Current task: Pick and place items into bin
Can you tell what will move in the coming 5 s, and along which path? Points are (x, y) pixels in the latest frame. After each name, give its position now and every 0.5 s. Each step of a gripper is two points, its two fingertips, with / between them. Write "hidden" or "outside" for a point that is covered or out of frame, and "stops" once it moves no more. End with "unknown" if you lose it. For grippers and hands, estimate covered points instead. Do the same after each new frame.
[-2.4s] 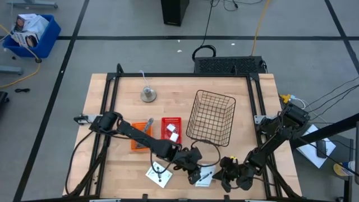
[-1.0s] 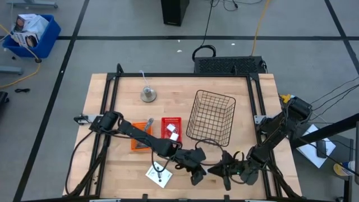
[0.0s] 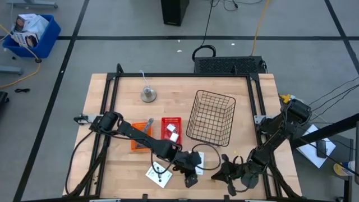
robot's left gripper: (198, 175)/(198, 176) (185, 163)/(186, 164) (184, 162)/(185, 162) (189, 164)/(189, 164) (191, 166)/(191, 167) (191, 166)/(191, 167) (195, 170)/(195, 170) stops
robot's right gripper: (212, 179)/(212, 179) (207, 172)/(207, 172) (205, 165)/(205, 165) (202, 168)/(202, 168) (200, 171)/(200, 171) (198, 170)/(198, 170) (196, 167)/(196, 167) (197, 173)/(196, 172) (197, 175)/(197, 171) (199, 178)/(198, 174) (201, 181)/(200, 177)

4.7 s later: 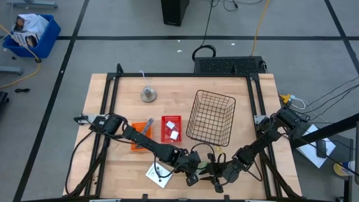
white product box: (199, 169) (199, 170) (199, 170) (198, 172) (198, 173) (199, 174) (199, 174) (200, 174) (202, 174) (203, 175) (204, 175)
robot's right gripper: (199, 178)/(199, 174) (201, 183)/(200, 179) (203, 178)/(202, 174) (204, 169)/(203, 164) (204, 172)/(202, 166) (204, 174)/(202, 168) (204, 173)/(201, 166) (205, 174)/(202, 167) stops

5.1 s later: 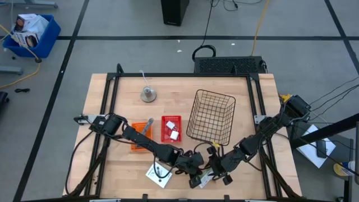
white product box: (205, 176) (207, 178) (207, 178) (207, 179) (205, 169) (208, 143) (210, 117) (210, 112) (208, 117) (208, 119) (209, 122)
robot's left gripper: (202, 173)/(202, 174) (203, 174)/(204, 175) (203, 174)/(204, 175) (202, 177)/(202, 178) (197, 171)/(197, 173) (190, 165)/(190, 166) stops
robot's right gripper: (207, 175)/(204, 168) (211, 180)/(208, 173) (211, 178)/(209, 174) (209, 180)/(209, 179) (211, 170)/(211, 169) (215, 140)/(215, 139) (212, 115)/(213, 113) (212, 112)/(213, 110) (211, 117)/(211, 116) stops

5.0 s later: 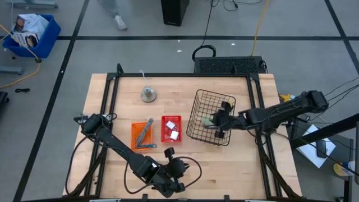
white product box: (209, 122) (209, 133) stops
white product box: hidden (159, 175) (159, 175) (159, 175) (159, 175) (159, 175) (163, 175) (174, 175) (178, 175) (179, 177) (177, 179)
robot's left gripper: (189, 165)/(190, 166) (190, 160)/(191, 161) (187, 156)/(188, 160) (170, 169)/(172, 177) (151, 173)/(153, 179) (136, 167)/(138, 171) (147, 169)/(149, 173) (162, 174)/(164, 179) (169, 172)/(171, 176) stops
robot's right gripper: (209, 119)/(210, 115) (208, 122)/(210, 117) (205, 152)/(205, 146) (202, 182)/(200, 177) (195, 184)/(193, 178) (193, 183)/(192, 178) (193, 180)/(192, 175) (193, 176)/(193, 171) (191, 177)/(191, 172) (189, 178)/(189, 173) (187, 181)/(186, 176)

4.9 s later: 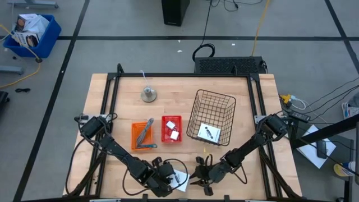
white product box: (178, 180) (175, 177) (176, 176) (177, 177) (178, 179) (180, 181) (181, 181) (182, 180) (184, 178) (186, 176) (188, 173)
robot's left gripper: (171, 173)/(172, 178) (171, 174)/(172, 179) (160, 173)/(162, 177) (164, 174)/(165, 179) (171, 177)/(172, 181) (172, 175)/(174, 179) (174, 175)/(175, 179) (175, 174)/(176, 179) (186, 168)/(187, 173) (189, 166)/(191, 171) (191, 164)/(192, 169)
robot's right gripper: (187, 181)/(186, 176) (187, 176)/(187, 171) (190, 175)/(190, 170) (189, 174)/(189, 170) (188, 177)/(188, 174) (188, 178)/(188, 175) (188, 178)/(187, 175) (187, 176)/(187, 174) (189, 173)/(188, 171) (184, 175)/(184, 173) (185, 172)/(185, 172)

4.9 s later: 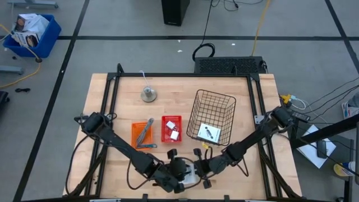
white product box: (187, 175) (191, 166) (198, 150) (206, 125) (208, 118) (208, 116) stops
robot's left gripper: (191, 164)/(192, 169) (194, 156)/(196, 161) (202, 139)/(203, 144) (209, 117)/(211, 121) (208, 108)/(210, 112) (208, 110)/(210, 113) (208, 114)/(209, 118) (196, 134)/(197, 140) (178, 139)/(178, 144) (159, 144)/(158, 145) (149, 138)/(149, 138)
robot's right gripper: (184, 172)/(184, 172) (190, 165)/(190, 165) (194, 149)/(194, 149) (202, 129)/(202, 129) (203, 115)/(203, 115) (205, 113)/(205, 113) (205, 116)/(205, 116) (208, 133)/(208, 133) (214, 143)/(214, 143) (219, 152)/(219, 152) (223, 144)/(223, 144)

